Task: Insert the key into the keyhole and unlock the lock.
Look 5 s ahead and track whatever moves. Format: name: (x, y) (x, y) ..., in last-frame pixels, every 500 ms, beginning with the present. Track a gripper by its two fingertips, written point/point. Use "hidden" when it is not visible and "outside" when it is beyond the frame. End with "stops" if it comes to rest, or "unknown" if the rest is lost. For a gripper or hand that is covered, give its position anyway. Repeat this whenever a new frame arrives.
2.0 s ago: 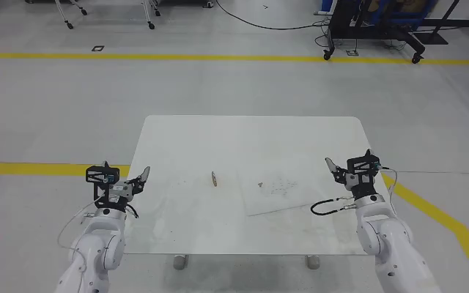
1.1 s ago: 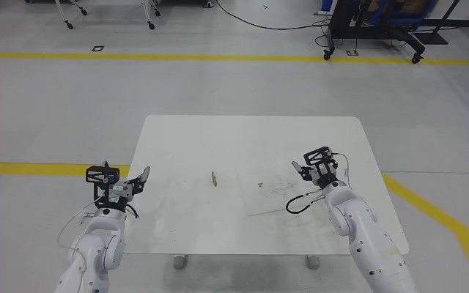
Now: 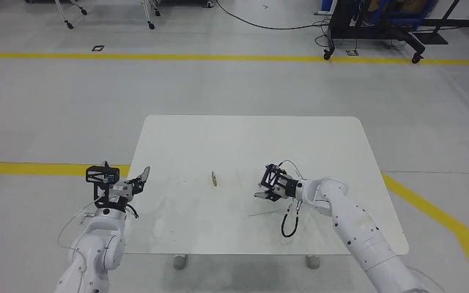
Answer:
small silver key: (260, 185) (259, 185) (260, 180) (261, 177) (261, 177) (261, 177) (261, 177) (260, 176) (260, 172) (264, 164) (267, 159)
transparent plastic sheet: (274, 188) (274, 188) (275, 185) (276, 183) (276, 183) (276, 183) (276, 183) (275, 183) (275, 183) (278, 189) (278, 199)
robot's left gripper: (105, 163)/(152, 168) (105, 164)/(152, 169) (105, 163)/(152, 168) (105, 163)/(152, 168) (154, 147)/(195, 166) (162, 150)/(201, 170) (224, 149)/(250, 180) (228, 153)/(251, 185) (232, 154)/(255, 186) (226, 150)/(252, 178) (199, 129)/(235, 146)
robot's right gripper: (255, 198)/(268, 167) (255, 189)/(257, 183) (258, 176)/(258, 175) (258, 176)/(258, 175) (258, 176)/(258, 175) (258, 176)/(258, 175) (258, 176)/(258, 175) (257, 176)/(257, 175) (257, 172)/(257, 171) (262, 163)/(262, 163) (267, 156)/(267, 155)

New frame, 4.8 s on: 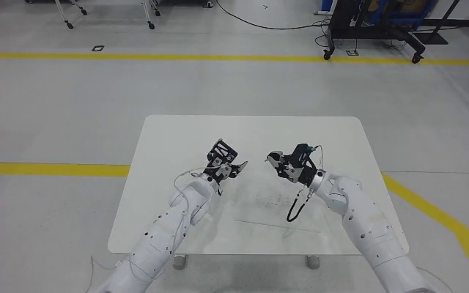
small silver key: (267, 159) (266, 160) (264, 154) (261, 148) (259, 143) (249, 147) (249, 146) (247, 148) (243, 150) stops
robot's left gripper: (218, 140)/(249, 164) (198, 129)/(234, 146) (197, 129)/(233, 146) (200, 135)/(231, 148) (218, 140)/(220, 141) (238, 148)/(239, 153) (241, 149)/(242, 151) (240, 150)/(242, 152) (242, 151)/(242, 151) (240, 149)/(240, 149) (237, 146)/(238, 146)
robot's right gripper: (266, 157)/(266, 156) (265, 157)/(265, 157) (267, 147)/(268, 147) (267, 148)/(267, 148) (263, 138)/(263, 138) (253, 141)/(253, 141) (250, 141)/(250, 141) (247, 145)/(247, 145) (245, 146)/(245, 146) (245, 147)/(245, 146) (251, 151)/(248, 149)

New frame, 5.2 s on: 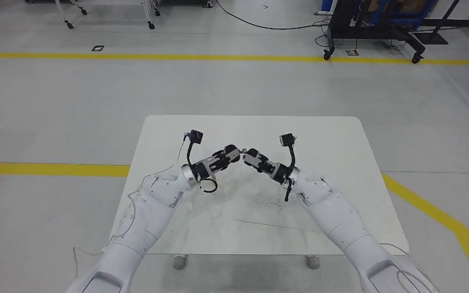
small silver key: (241, 152) (242, 163) (243, 168) (244, 169) (245, 169) (261, 156) (288, 143) stops
robot's left gripper: (240, 150)/(240, 150) (241, 162)/(241, 162) (245, 167)/(245, 168) (246, 169)/(246, 169) (247, 170)/(247, 170) (239, 159)/(244, 164) (226, 150)/(249, 170) (191, 169)/(225, 191) (196, 171)/(226, 185) (208, 171)/(220, 177) (216, 175)/(217, 175)
robot's right gripper: (246, 156)/(246, 154) (249, 171)/(248, 170) (244, 174)/(244, 174) (248, 168)/(249, 168) (247, 170)/(247, 170) (263, 158)/(263, 158) (290, 145)/(290, 145) stops

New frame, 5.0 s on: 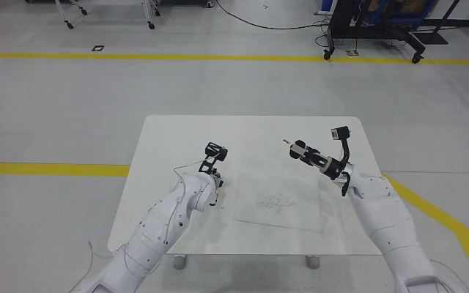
small silver key: (288, 143) (288, 143) (287, 142) (280, 135) (270, 137) (270, 137) (266, 142) (250, 154) (245, 155) (241, 156) (245, 150)
brass padlock: hidden hidden (236, 168) (231, 165) (230, 164) (234, 157) (236, 152) (234, 147) stops
robot's left gripper: (216, 175)/(217, 175) (222, 165)/(222, 165) (236, 164)/(236, 164) (232, 157)/(232, 157) (232, 158)/(232, 158) (238, 150)/(238, 150) (237, 146)/(237, 145) (235, 141)/(235, 141) stops
robot's right gripper: (290, 145)/(290, 145) (290, 145)/(290, 145) (290, 145)/(290, 145) (283, 138)/(282, 138) (271, 139)/(271, 139) (273, 137)/(273, 137) (261, 147)/(261, 148) (249, 154)/(249, 154) (248, 153)/(248, 153) (241, 157)/(241, 157) (246, 149)/(246, 149)

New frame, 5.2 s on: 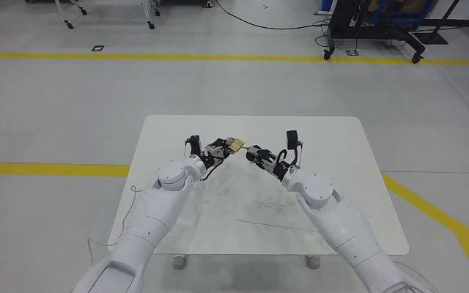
small silver key: (246, 148) (245, 150) (244, 150) (242, 145) (241, 142) (242, 144) (243, 146) (246, 143) (255, 156) (266, 181) (262, 188)
brass padlock: (234, 144) (238, 146) (238, 146) (236, 141) (234, 137) (235, 138) (237, 139) (239, 138) (248, 150) (261, 174) (261, 182)
robot's left gripper: (235, 139)/(235, 139) (237, 141)/(237, 141) (239, 143)/(239, 142) (233, 137)/(233, 137) (234, 131)/(234, 131) (236, 131)/(236, 131) (238, 132)/(238, 132) (241, 132)/(241, 132) (241, 136)/(241, 135) (264, 175)/(264, 175) (253, 179)/(270, 173)
robot's right gripper: (248, 148)/(248, 148) (246, 149)/(246, 149) (245, 149)/(245, 149) (251, 135)/(255, 153) (264, 129)/(250, 158) (244, 141)/(239, 154) (242, 146)/(242, 146) (253, 138)/(252, 138) (266, 125)/(251, 149) (332, 110)/(301, 139) (332, 110)/(301, 139)

